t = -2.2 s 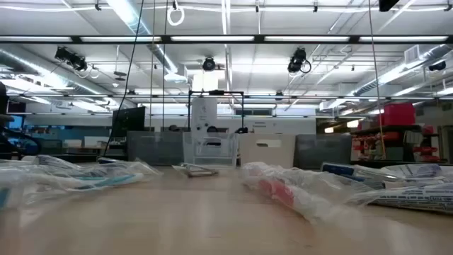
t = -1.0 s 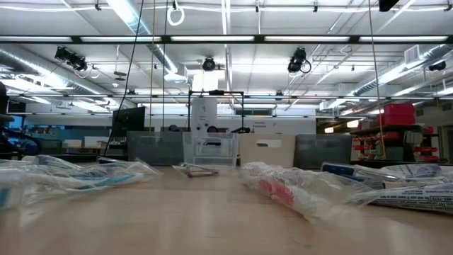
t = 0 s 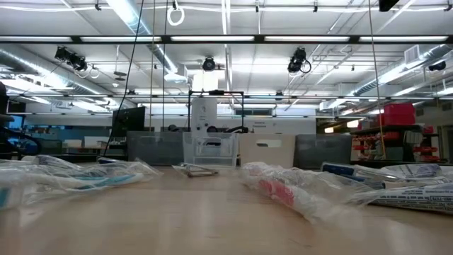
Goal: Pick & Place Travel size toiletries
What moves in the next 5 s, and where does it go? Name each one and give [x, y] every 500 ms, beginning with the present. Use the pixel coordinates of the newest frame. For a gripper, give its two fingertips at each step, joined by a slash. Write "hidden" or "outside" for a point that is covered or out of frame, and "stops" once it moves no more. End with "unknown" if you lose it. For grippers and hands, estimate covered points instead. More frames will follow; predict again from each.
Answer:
robot's left gripper: outside outside outside outside outside outside outside outside outside [135, 19]/[135, 19] [130, 34]/[129, 33]

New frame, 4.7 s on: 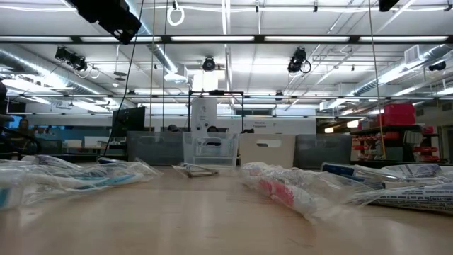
white toothpaste tube: [59, 164] [59, 164] [59, 164] [59, 164] [59, 164] [59, 164] [59, 164] [60, 164] [61, 164] [61, 164] [75, 155]
robot's left gripper: [134, 27]/[133, 26] [124, 35]/[124, 34] [108, 56]/[107, 55] [102, 90]/[98, 86] [104, 109]/[89, 99] [75, 137]/[49, 129] [65, 159]/[38, 155] [60, 173]/[32, 173] [60, 171]/[38, 171] [58, 170]/[45, 170] [62, 167]/[54, 166]

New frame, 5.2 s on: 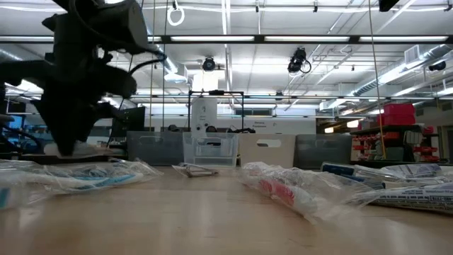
white toothpaste tube: [81, 150] [115, 120] [129, 107] [149, 91] [158, 85] [152, 90] [152, 89] [159, 84] [161, 101] [163, 124] [160, 129]
robot's left gripper: [77, 154]/[69, 152] [111, 127]/[105, 125] [125, 113]/[121, 110] [154, 87]/[153, 86] [154, 90]/[155, 90] [147, 93]/[150, 93] [149, 93]/[151, 93] [156, 86]/[159, 86] [161, 106]/[164, 106] [160, 129]/[163, 129] [157, 133]/[161, 133]

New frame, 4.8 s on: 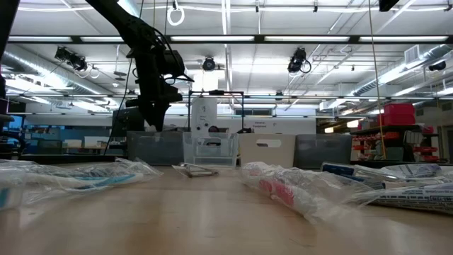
robot's left gripper: [156, 131]/[160, 131] [158, 137]/[162, 137] [157, 138]/[162, 138] [154, 132]/[163, 132] [160, 104]/[168, 102] [166, 100]/[168, 99] [170, 93]/[170, 93] [153, 87]/[153, 87] [133, 76]/[133, 76] [108, 65]/[107, 64] [93, 69]/[92, 69]

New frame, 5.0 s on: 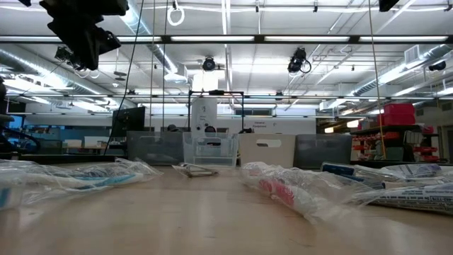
robot's left gripper: [93, 69]/[92, 69] [104, 66]/[103, 66] [73, 52]/[70, 51] [77, 55]/[57, 48] [27, 58]/outside outside outside outside outside outside outside

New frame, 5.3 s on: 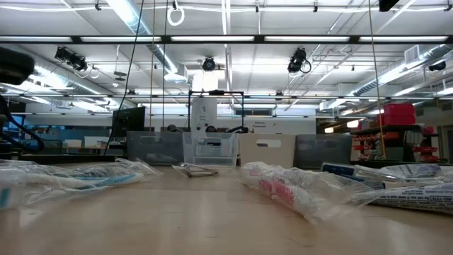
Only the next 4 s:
white and red toothpaste tube: hidden hidden [127, 69] [165, 65] [167, 78] [159, 88] [163, 118] hidden hidden
robot's left gripper: outside [17, 108]/outside [136, 72]/[130, 70] [170, 71]/[170, 69] [167, 82]/[171, 82] [156, 91]/[161, 92] [158, 119]/[168, 118] [161, 112]/[171, 110] [180, 80]/[183, 78]

